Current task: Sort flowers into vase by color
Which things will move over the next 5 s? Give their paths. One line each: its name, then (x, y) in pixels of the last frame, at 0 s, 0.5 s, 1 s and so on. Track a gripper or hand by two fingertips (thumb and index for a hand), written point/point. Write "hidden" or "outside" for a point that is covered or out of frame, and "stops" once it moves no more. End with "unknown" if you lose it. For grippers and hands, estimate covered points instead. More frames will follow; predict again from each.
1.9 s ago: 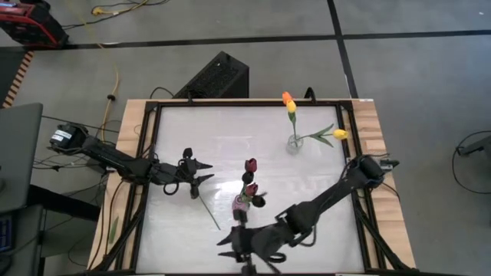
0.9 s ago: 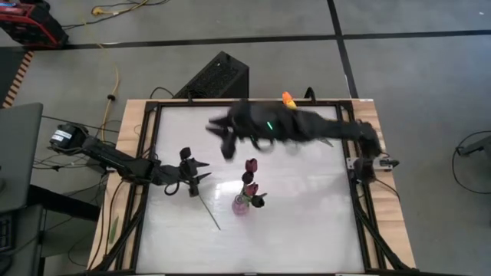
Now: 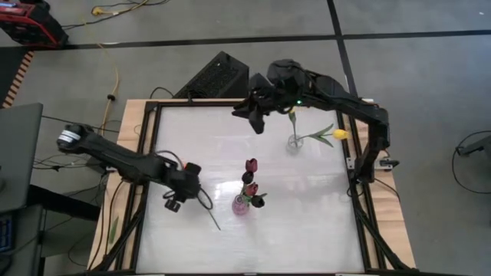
orange tulip with green stem: (200, 197) (200, 197) (192, 178) (189, 146) (201, 130) (220, 125) (222, 127) (221, 131) (220, 136) (224, 142) (250, 146)
hand on the left: outside outside (21, 10)/(19, 15) (58, 7)/(56, 12) outside outside outside outside (352, 52)/(346, 57) (433, 106)/(428, 112) (486, 186)/(478, 192)
hand on the right: outside outside outside outside outside outside outside outside (407, 33)/(412, 38) (454, 80)/(459, 85) outside
robot's left gripper: (197, 191)/(194, 198) (201, 192)/(196, 197) (196, 179)/(196, 179) (182, 140)/(182, 140) (209, 118)/(209, 118) (222, 126)/(222, 126) (226, 131)/(226, 131) (221, 136)/(221, 136) (220, 140)/(220, 140) (220, 131)/(220, 132) (206, 111)/(206, 114)
robot's right gripper: (233, 114)/(234, 109) (238, 124)/(239, 118) (242, 127)/(243, 121) (256, 121)/(256, 115) (266, 128)/(264, 120) (246, 129)/(242, 124) (234, 123)/(229, 119) (231, 123)/(227, 120) (231, 121)/(228, 119) (238, 127)/(238, 126) (267, 133)/(266, 133)

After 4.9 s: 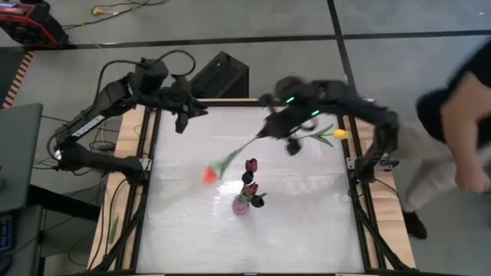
orange tulip with green stem: (241, 150) (287, 127) (331, 74) (331, 63) (313, 83) (299, 96) (299, 102) (293, 105) (292, 108) stops
yellow tulip with green leaves: (318, 136) (318, 136) (318, 136) (316, 137) (308, 144) (308, 144) (308, 144) (305, 145) stops
robot's left gripper: (208, 108)/(208, 112) (208, 129)/(208, 133) (215, 141)/(215, 144) (216, 145)/(215, 149) (216, 147)/(215, 150) stops
robot's right gripper: (256, 137)/(256, 136) (293, 127)/(293, 126) (319, 88)/(319, 88) (318, 81)/(318, 81) (306, 97)/(306, 97) (295, 108)/(295, 108) (294, 113)/(295, 112) (291, 114)/(291, 114) (289, 117)/(289, 116) (289, 119)/(290, 119) (293, 117)/(295, 116)

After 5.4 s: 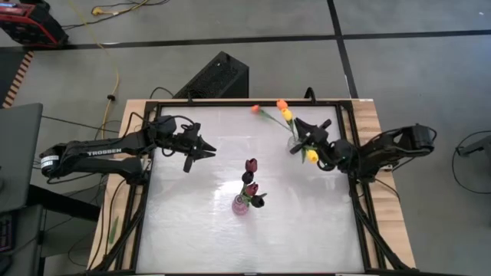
orange tulip with green stem: (277, 123) (277, 125) (277, 125) (277, 125) (277, 125) (277, 125) (277, 125) (280, 119) (297, 90) (312, 89) (313, 103)
robot's right gripper: (293, 120)/(296, 118) (312, 109)/(315, 107) (313, 90)/(317, 88) (302, 81)/(305, 80) (284, 100)/(290, 97) (276, 123)/(280, 117) (276, 129)/(280, 123) (279, 126)/(279, 126) (286, 93)/(286, 93) (313, 86)/(313, 86) (309, 105)/(309, 105)

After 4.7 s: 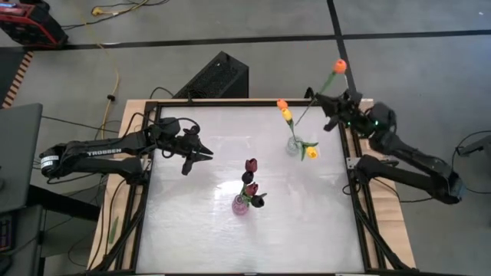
orange tulip with green stem: (318, 95) (309, 109) (308, 111) (303, 117) (301, 122) (303, 123) (309, 120) stops
robot's left gripper: (213, 154)/(212, 158) (213, 154)/(213, 157) (214, 151)/(214, 155) (214, 152)/(214, 155) (214, 152)/(214, 155) (214, 152)/(214, 155) (214, 152)/(214, 155) (214, 152)/(214, 155) (216, 148)/(215, 152) (214, 144)/(213, 147) (205, 147)/(204, 152)
robot's right gripper: (314, 94)/(314, 94) (308, 106)/(308, 106) (309, 104)/(309, 104) (301, 113)/(301, 113) (300, 118)/(300, 118) (300, 121)/(301, 119) (306, 127)/(312, 120) (316, 139)/(321, 130) (336, 139)/(341, 131) (326, 165)/(328, 161) (309, 181)/(309, 180)

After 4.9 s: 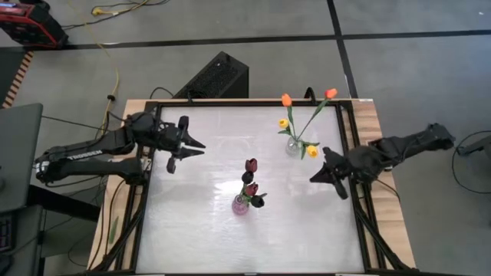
robot's left gripper: (205, 147)/(204, 151) (208, 152)/(207, 156) (202, 143)/(202, 147) (196, 143)/(195, 147) (198, 148)/(198, 152) (197, 151)/(196, 155) stops
robot's right gripper: (311, 182)/(311, 181) (310, 168)/(310, 168) (314, 151)/(314, 151) (311, 144)/(311, 144) (310, 139)/(310, 139) (305, 145)/(306, 145) stops

